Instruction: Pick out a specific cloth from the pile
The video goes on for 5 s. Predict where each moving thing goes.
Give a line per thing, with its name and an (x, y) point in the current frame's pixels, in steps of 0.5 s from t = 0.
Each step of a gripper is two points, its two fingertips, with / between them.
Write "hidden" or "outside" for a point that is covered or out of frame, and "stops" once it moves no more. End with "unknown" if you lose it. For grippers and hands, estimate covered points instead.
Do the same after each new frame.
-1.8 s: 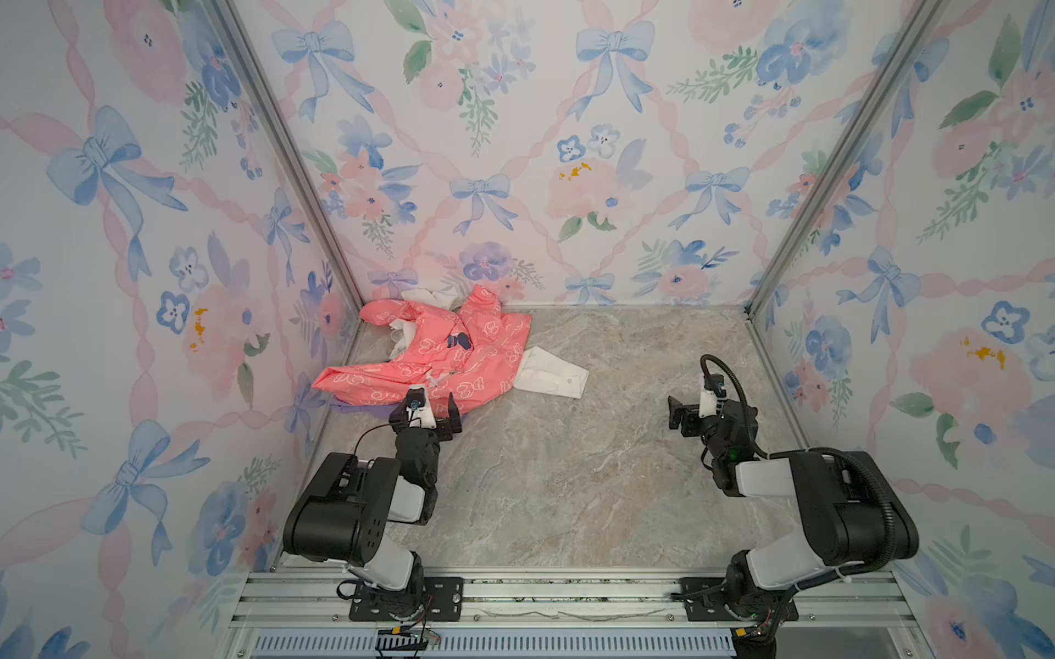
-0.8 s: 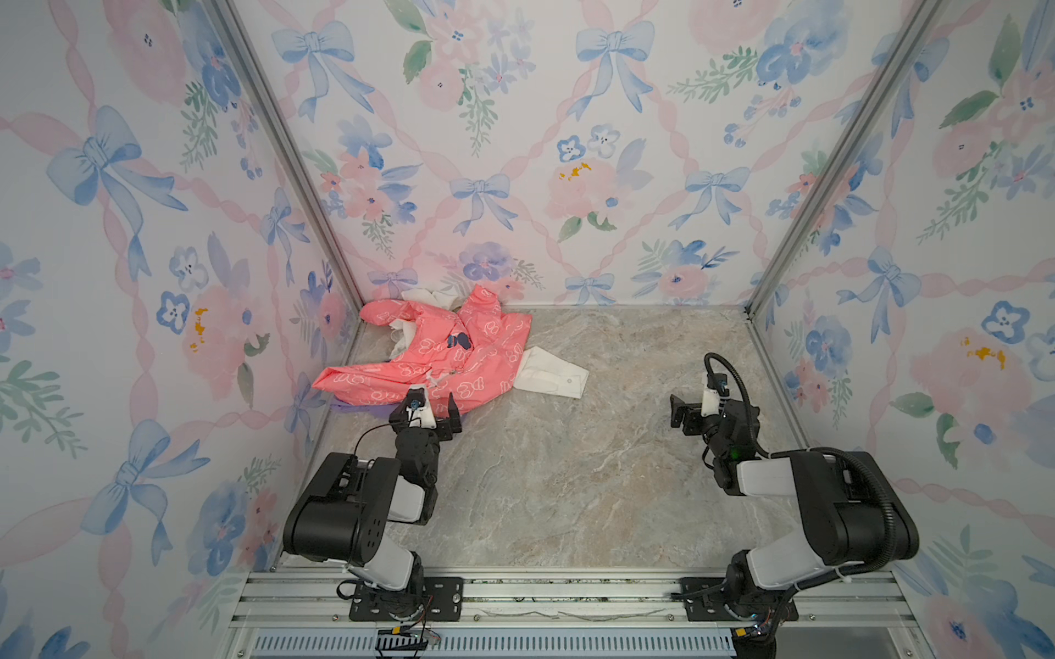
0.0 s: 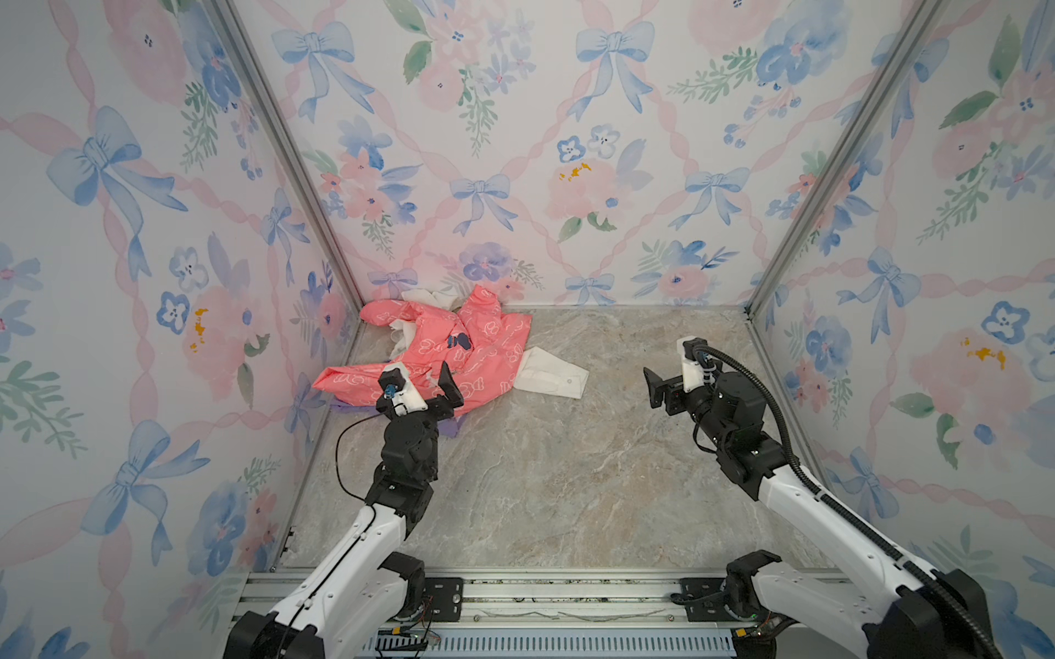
purple cloth: (409, 389) (409, 389) (409, 389) (409, 389) (409, 389) (409, 389) (409, 391) (419, 383) (433, 373) (447, 374) (473, 404)
pink patterned garment: (438, 356) (438, 356) (438, 356) (438, 356) (438, 356) (438, 356) (439, 350) (439, 338) (437, 332) (436, 338) (439, 350)
left gripper: (394, 369)/(445, 361) (401, 405)/(447, 395) (424, 418)/(461, 422) (430, 418)/(460, 425) (435, 416)/(460, 423) (445, 413)/(458, 417) (444, 392)/(452, 395) (435, 353)/(443, 356) (427, 306)/(435, 310) (435, 280)/(443, 285) (508, 352)/(514, 356)
right gripper: (649, 390)/(644, 367) (618, 423)/(607, 405) (607, 430)/(593, 413) (613, 426)/(599, 409) (617, 426)/(604, 408) (619, 427)/(606, 409) (620, 427)/(607, 409) (620, 428)/(607, 409) (621, 430)/(608, 412) (621, 433)/(607, 415) (614, 434)/(600, 417)

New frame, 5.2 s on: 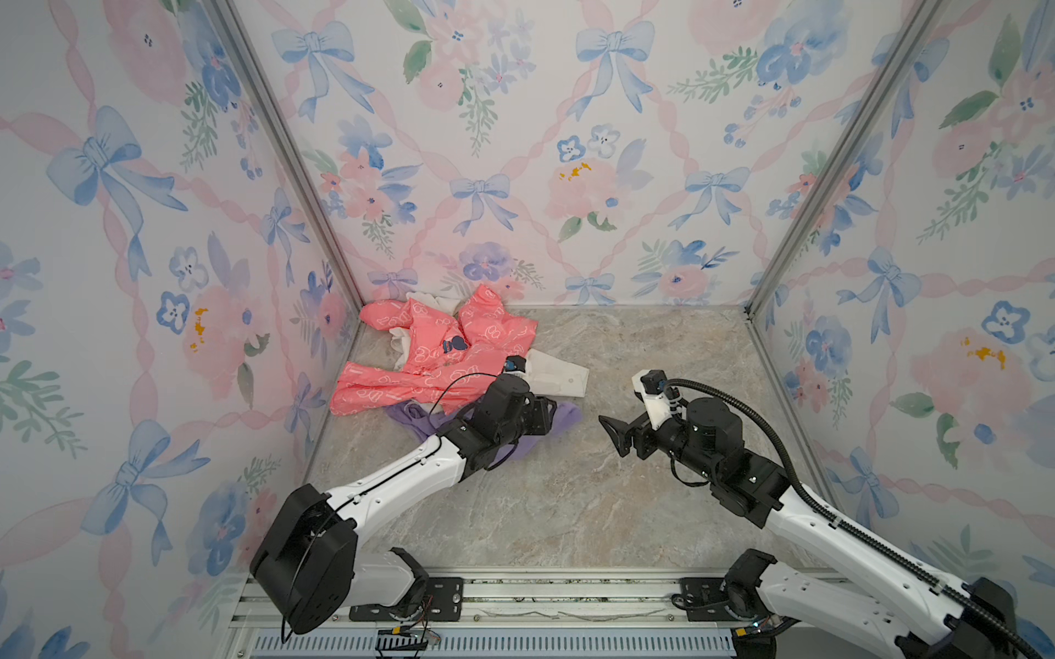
purple cloth: (486, 423) (496, 428) (496, 428) (494, 428) (486, 414) (487, 393) (513, 392) (558, 429) stops
left gripper: (551, 402)/(556, 407) (475, 392)/(506, 389) (462, 418)/(492, 429) (471, 418)/(482, 423) (472, 371)/(480, 374) (483, 318)/(491, 319) (539, 313)/(547, 315) (605, 356)/(615, 358) (516, 354)/(556, 349) (420, 389)/(485, 379) (416, 398)/(482, 391)
right gripper: (612, 433)/(598, 415) (613, 430)/(600, 412) (612, 430)/(598, 412) (612, 432)/(598, 414) (611, 435)/(598, 417) (610, 437)/(597, 418) (616, 435)/(604, 415) (640, 427)/(631, 401) (628, 430)/(618, 407) (564, 405)/(554, 387) (563, 405)/(555, 388)

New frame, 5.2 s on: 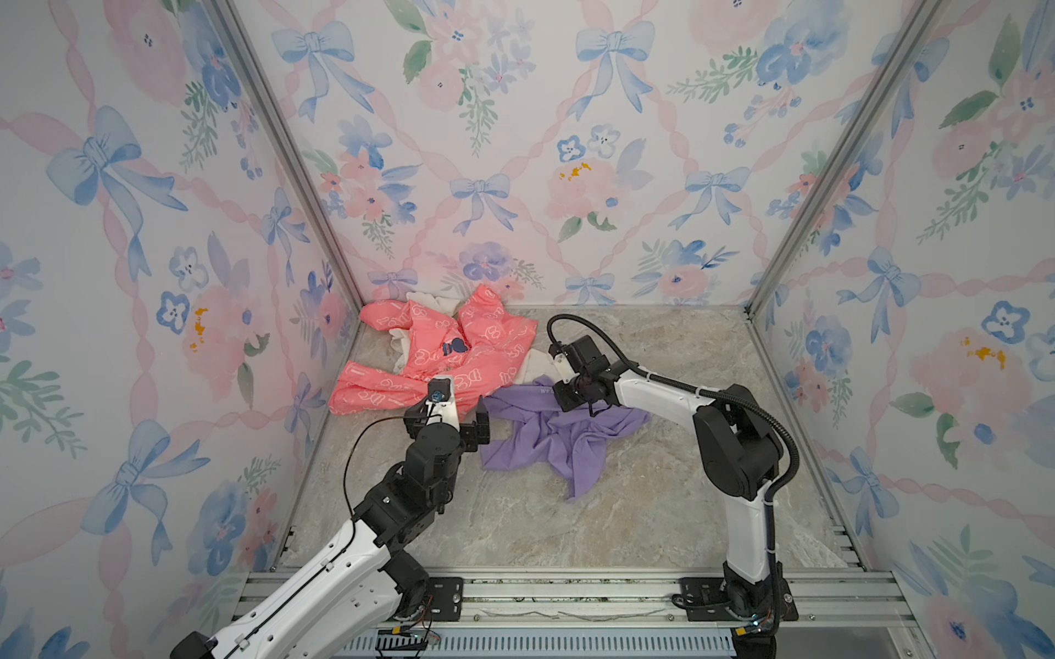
purple cloth: (564, 432) (569, 414) (581, 381) (627, 322) (664, 299) (663, 322) (661, 339) stops
left gripper: (414, 402)/(481, 397) (410, 401)/(475, 395) (407, 400)/(471, 393) (404, 400)/(468, 392) (403, 400)/(466, 391) (402, 400)/(465, 390) (401, 402)/(462, 390) (400, 403)/(455, 386) (395, 408)/(443, 389) (385, 417)/(433, 403) (392, 406)/(439, 396)
right gripper: (562, 405)/(556, 389) (574, 361)/(570, 353) (598, 313)/(595, 308) (661, 239)/(657, 233) (695, 217)/(693, 211) (700, 291)/(700, 284) (707, 354)/(710, 342) (716, 366)/(720, 349) (710, 370)/(710, 352) (686, 407)/(685, 387) (677, 415)/(677, 395)

